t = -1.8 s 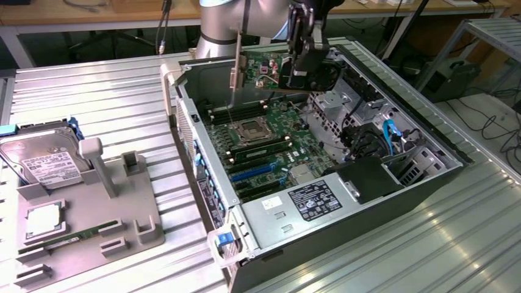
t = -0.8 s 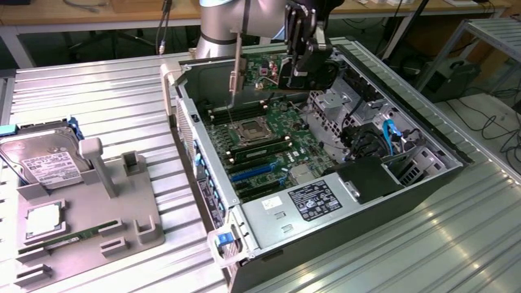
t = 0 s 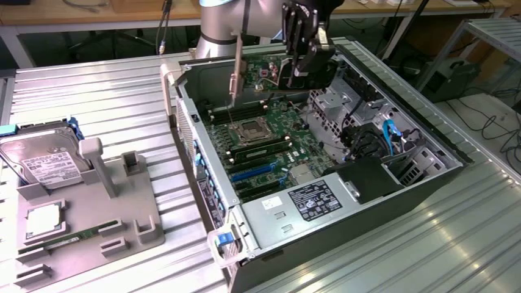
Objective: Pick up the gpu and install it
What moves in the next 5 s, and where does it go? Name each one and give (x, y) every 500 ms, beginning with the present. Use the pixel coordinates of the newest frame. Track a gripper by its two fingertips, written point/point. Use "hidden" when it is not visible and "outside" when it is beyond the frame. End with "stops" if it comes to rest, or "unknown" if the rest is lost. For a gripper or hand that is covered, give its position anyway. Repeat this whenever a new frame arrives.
graphics card with black fan: (284, 74) (284, 74) (284, 75) (283, 75) (283, 76) (282, 78) (281, 80) (279, 82) (278, 84) stops
gripper: (291, 79)/(294, 87) (290, 79)/(294, 87) (290, 79)/(294, 87) (290, 79)/(294, 87) (289, 80)/(295, 87) (289, 80)/(295, 87) (288, 80)/(294, 87) (286, 84)/(291, 91) (285, 86)/(290, 93) (284, 88)/(289, 95) (283, 90)/(289, 97)

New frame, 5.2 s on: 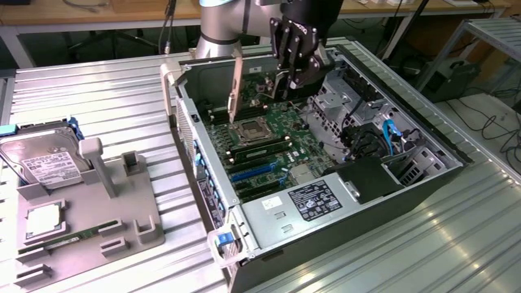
graphics card with black fan: (276, 88) (275, 89) (274, 91) (274, 92) (273, 94) (273, 95) (272, 96) (272, 98) (271, 99) stops
gripper: (283, 90)/(289, 97) (282, 92)/(288, 99) (282, 93)/(287, 100) (282, 94)/(287, 101) (281, 96)/(286, 103) (280, 97)/(285, 104) (280, 98)/(285, 105) (279, 99)/(284, 106) (279, 100)/(284, 107) (278, 101)/(283, 108) (277, 104)/(282, 111)

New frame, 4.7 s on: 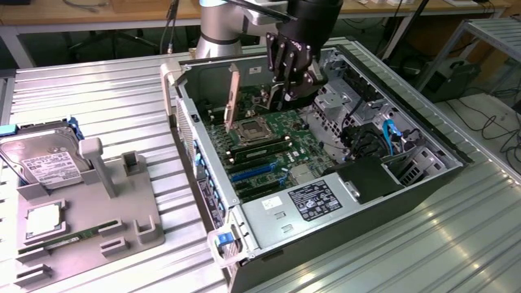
graphics card with black fan: (271, 100) (270, 103) (269, 107) (268, 108) (267, 109) (267, 111) (266, 112) (266, 114) stops
gripper: (278, 101)/(283, 108) (276, 106)/(281, 113) (276, 108)/(281, 115) (275, 109)/(280, 116) (275, 111)/(280, 118) (274, 112)/(279, 119) (274, 113)/(279, 120) stops

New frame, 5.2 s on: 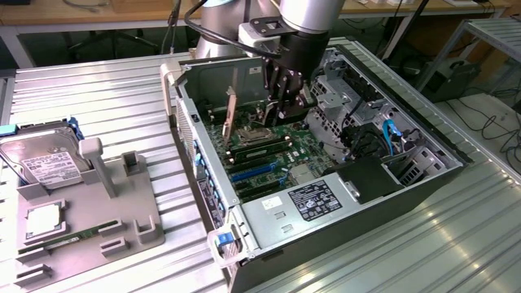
graphics card with black fan: (265, 117) (265, 120) (265, 122) (265, 125) (265, 127) (265, 128) (265, 131) (265, 133) (264, 135) (262, 138) (260, 140)
gripper: (273, 116)/(277, 123) (273, 119)/(277, 126) (272, 123)/(277, 130) (272, 125)/(276, 132) (272, 127)/(277, 134) (273, 128)/(277, 135) (273, 130)/(277, 137) (272, 132)/(276, 139) (269, 135)/(274, 142) (269, 137)/(273, 144) (266, 139)/(271, 146)

